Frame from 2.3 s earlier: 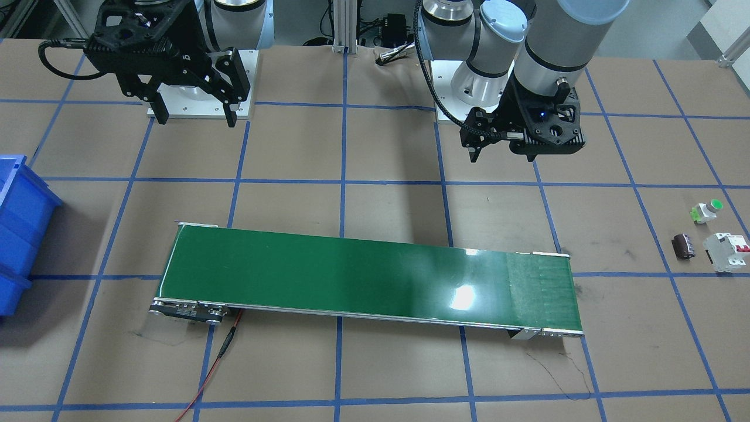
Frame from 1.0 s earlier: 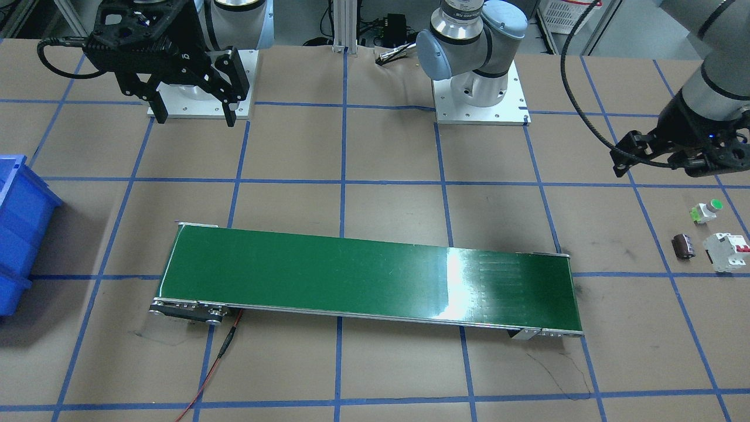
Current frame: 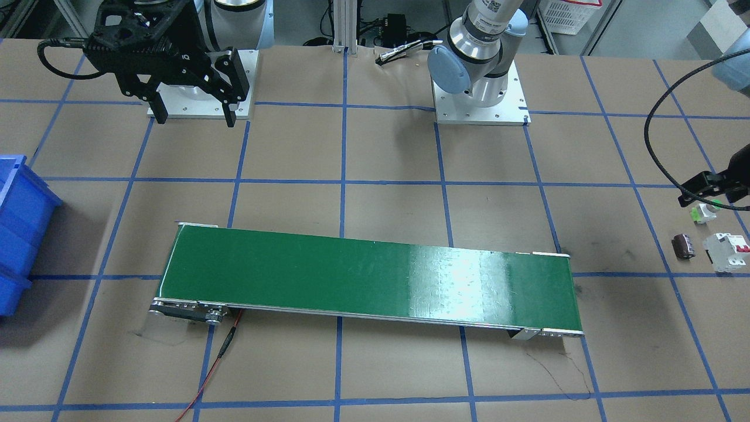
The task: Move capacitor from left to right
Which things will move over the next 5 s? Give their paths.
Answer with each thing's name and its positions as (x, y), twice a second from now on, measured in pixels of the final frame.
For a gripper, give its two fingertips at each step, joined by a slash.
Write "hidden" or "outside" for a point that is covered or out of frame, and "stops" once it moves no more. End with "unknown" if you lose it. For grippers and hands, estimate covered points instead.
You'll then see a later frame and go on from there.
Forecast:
robot's left gripper: (727, 199)/(682, 203) (721, 220)/(681, 222) (707, 231)/(669, 232) (705, 240)/(666, 238) (702, 247)/(663, 240) (697, 247)/(665, 241) (697, 245)/(666, 240) (697, 245)/(663, 239) (693, 246)/(662, 240) (685, 241)/(671, 238) (696, 226)/(680, 224)

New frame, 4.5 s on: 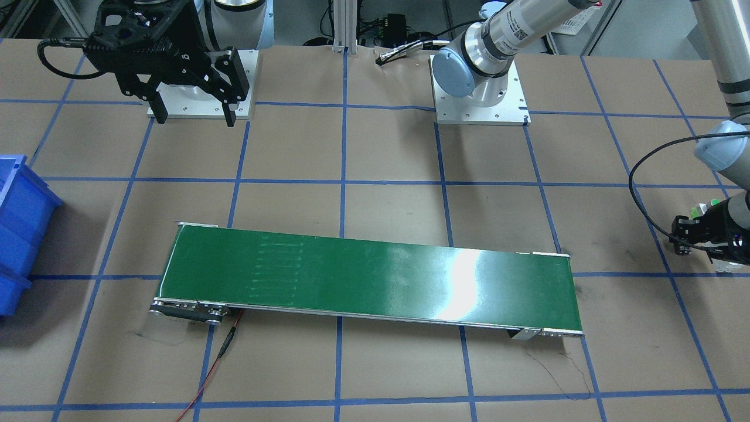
dark cylindrical capacitor: (682, 245) (670, 249) (649, 258) (604, 280) (561, 300) (535, 294) (510, 290) (488, 288) (466, 286) (444, 284) (422, 282)
robot's left gripper: (685, 241)/(671, 238) (697, 226)/(681, 224) (640, 257)/(623, 256) (593, 285)/(577, 285) (563, 295)/(548, 294) (552, 285)/(535, 284) (574, 257)/(527, 254) (590, 217)/(538, 214) (589, 200)/(537, 197) stops
robot's right gripper: (230, 125)/(167, 122) (230, 125)/(168, 122) (230, 125)/(168, 122) (230, 125)/(168, 122) (230, 125)/(168, 122) (230, 125)/(168, 122) (231, 132)/(168, 129) (249, 203)/(193, 202) (247, 251)/(199, 250) (251, 252)/(205, 254) (250, 250)/(206, 253)

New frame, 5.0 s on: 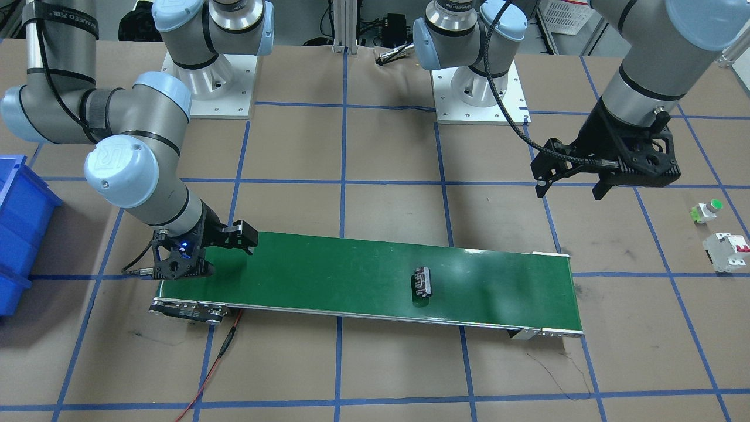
dark cylindrical capacitor: (422, 282) (401, 281) (380, 279) (359, 277) (339, 275) (317, 274) (296, 272) (276, 270) (254, 270) (230, 271) (166, 261)
robot's right gripper: (250, 250)/(206, 253) (251, 250)/(208, 254) (252, 251)/(209, 255) (252, 251)/(209, 255) (256, 255)/(212, 259) (274, 251)/(230, 254) (284, 251)/(240, 254) (284, 255)/(240, 257) (271, 262)/(231, 265) (243, 264)/(221, 265) (182, 257)/(163, 257)

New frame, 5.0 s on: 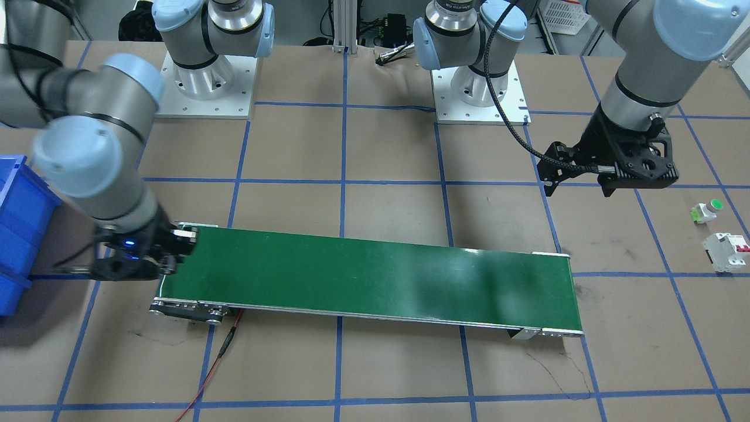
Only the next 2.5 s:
robot's right gripper: (182, 257)/(163, 257) (36, 230)/(14, 233) outside outside outside (39, 158)/outside

